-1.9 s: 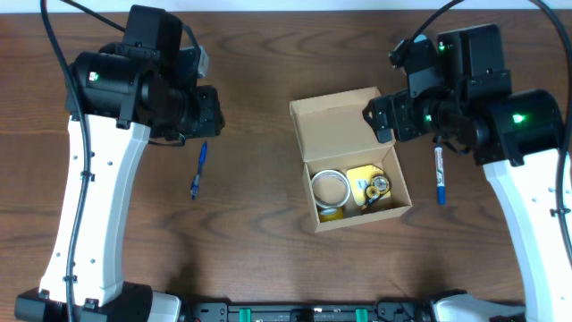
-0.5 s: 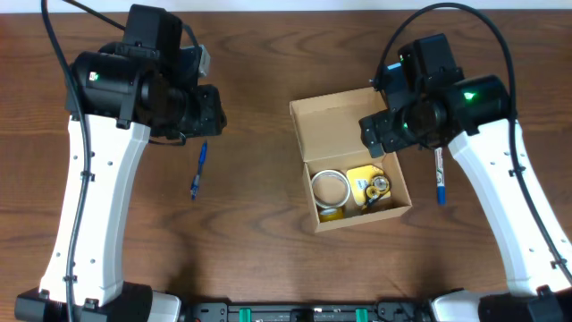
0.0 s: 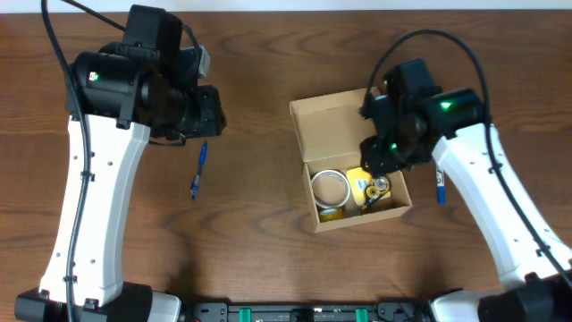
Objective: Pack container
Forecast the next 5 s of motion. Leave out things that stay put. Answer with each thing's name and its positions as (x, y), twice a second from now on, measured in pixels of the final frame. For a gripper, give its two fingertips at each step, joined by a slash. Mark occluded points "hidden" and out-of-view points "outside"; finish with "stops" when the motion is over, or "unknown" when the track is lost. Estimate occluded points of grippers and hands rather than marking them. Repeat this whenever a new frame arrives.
open cardboard box: (349, 159) (349, 159) (347, 161) (347, 161) (347, 161) (346, 163) (345, 164) (344, 164) (343, 168) stops
clear tape roll: (330, 189) (330, 189) (330, 192) (330, 192) (330, 191) (327, 192) (325, 192) (325, 194) (326, 199) (328, 202) (328, 203)
small yellow tape roll: (332, 215) (332, 215) hidden hidden hidden hidden hidden (327, 219) (333, 225) (337, 229) (337, 229)
robot's right gripper: (364, 167)/(384, 160) (337, 209)/(352, 201) (331, 221)/(345, 213) (324, 221)/(342, 210) (323, 220)/(343, 209) (318, 223)/(341, 210) (317, 218)/(335, 208) (325, 217)/(331, 213) (329, 220)/(329, 220) (328, 230)/(328, 230) (327, 231)/(327, 231)

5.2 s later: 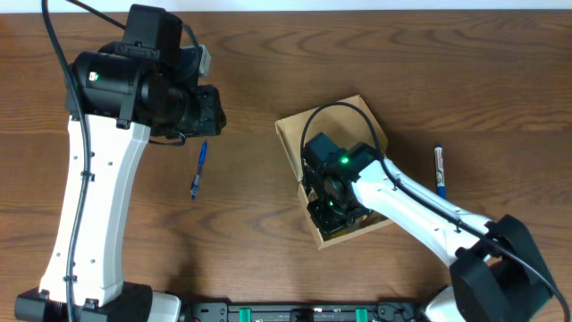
robot's left gripper: (202, 122)/(223, 121) (202, 122)/(223, 121) (202, 122)/(223, 121) (202, 122)/(223, 121) (201, 125)/(222, 123) (201, 124)/(222, 123) (201, 123)/(222, 122) (197, 130)/(219, 129) stops
robot's right gripper: (327, 231)/(327, 231) (328, 231)/(328, 231) (336, 231)/(336, 231) (335, 227)/(335, 227) (351, 208)/(351, 208) (381, 165)/(382, 164) (423, 155)/(432, 156) (413, 156)/(433, 159) (440, 158)/(454, 162) (436, 168)/(446, 170) (435, 171)/(438, 171)

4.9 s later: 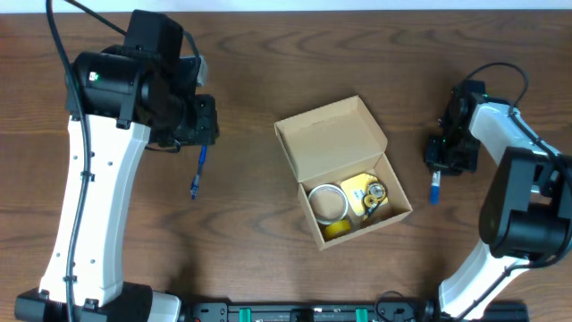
white marker with blue cap: (436, 174) (425, 165) (418, 141) (409, 130) (392, 134) (382, 140) (379, 155) (377, 163) stops
robot's right gripper: (434, 171)/(440, 172) (426, 170)/(428, 171) (424, 130)/(426, 131) (410, 113)/(413, 112) (382, 133)/(386, 132) (377, 138)/(381, 137) (375, 146)/(378, 145) (372, 161)/(374, 160) (370, 158)/(373, 156) (374, 158)/(376, 156) (363, 154)/(364, 152)

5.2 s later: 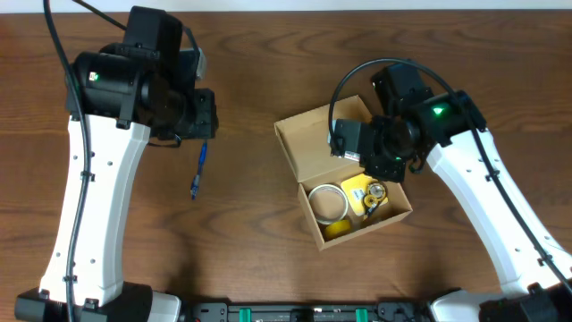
white marker with blue cap: (376, 162) (362, 172) (362, 174) (363, 188) (363, 202) (359, 210) (350, 219) (349, 226) (349, 227) (349, 227) (341, 224)
robot's right gripper: (364, 164)/(364, 160) (349, 176)/(349, 173) (349, 177)/(349, 173) (359, 183)/(359, 180) (359, 204)/(359, 202) (356, 211)/(356, 208) (352, 226)/(351, 212) (347, 201)/(348, 195) (331, 205)/(331, 205) (313, 198)/(313, 198) (299, 190)/(299, 190)

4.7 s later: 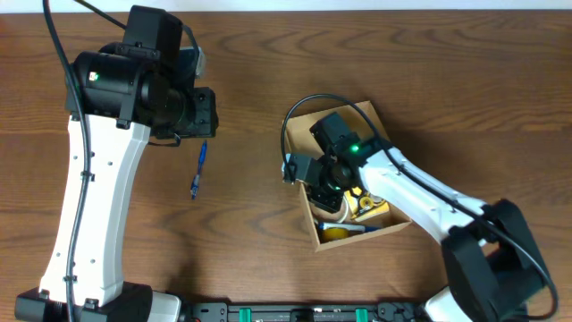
open cardboard box: (347, 175) (339, 170) (340, 168) (342, 164) (347, 155) (347, 155) (347, 155) (347, 154) (348, 148) (347, 140) (347, 140)
white marker with blue cap: (349, 227) (336, 222) (334, 220) (332, 215) (329, 203) (329, 203) (329, 203) (330, 202) (334, 198) (345, 190) (345, 190)
clear tape roll: (328, 206) (317, 199) (317, 197) (317, 190) (317, 174) (317, 174) (317, 174) (319, 174) (321, 172) (324, 167) (324, 167)
small yellow tape roll: (334, 233) (321, 225) (319, 222) (315, 215) (307, 196) (307, 196) (307, 196) (309, 196) (316, 195) (324, 191) (324, 191)
yellow sticky note pad: (367, 202) (357, 199) (356, 198) (356, 196) (355, 190) (355, 190) (355, 190) (356, 188) (360, 181) (363, 168) (363, 168)
correction tape dispenser: (369, 201) (360, 199) (359, 199) (358, 197) (357, 191) (357, 191) (357, 191) (358, 190) (361, 183) (366, 167) (366, 167)
robot's right gripper: (309, 200)/(309, 200) (301, 186)/(301, 186) (303, 178)/(303, 178) (303, 179)/(305, 174) (331, 146)/(334, 140) (357, 154)/(357, 154) (357, 178)/(357, 177) (370, 170)/(370, 169) (373, 157)/(374, 157) (378, 138)/(378, 138) (361, 138)/(369, 133)

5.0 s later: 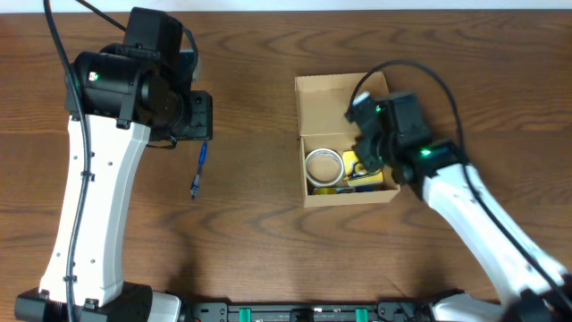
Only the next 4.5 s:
blue ballpoint pen: (199, 169) (199, 169) (199, 169) (199, 169) (199, 169) (199, 169) (199, 169) (198, 167) (206, 170) (246, 135)
robot's left gripper: (180, 125)/(209, 126) (187, 131)/(204, 130) (199, 163)/(214, 163) (184, 187)/(200, 187) (184, 176)/(203, 175) (190, 177)/(205, 176) (186, 178)/(201, 177) (191, 180)/(197, 180) (204, 183)/(208, 183) (230, 144)/(234, 144)
robot's right gripper: (361, 138)/(369, 133) (414, 127)/(452, 112) (434, 127)/(486, 114) (434, 129)/(487, 116) (428, 131)/(480, 116) (425, 132)/(476, 116) (426, 132)/(477, 117) (426, 135)/(479, 119) (427, 129)/(492, 113) (464, 114)/(532, 109)

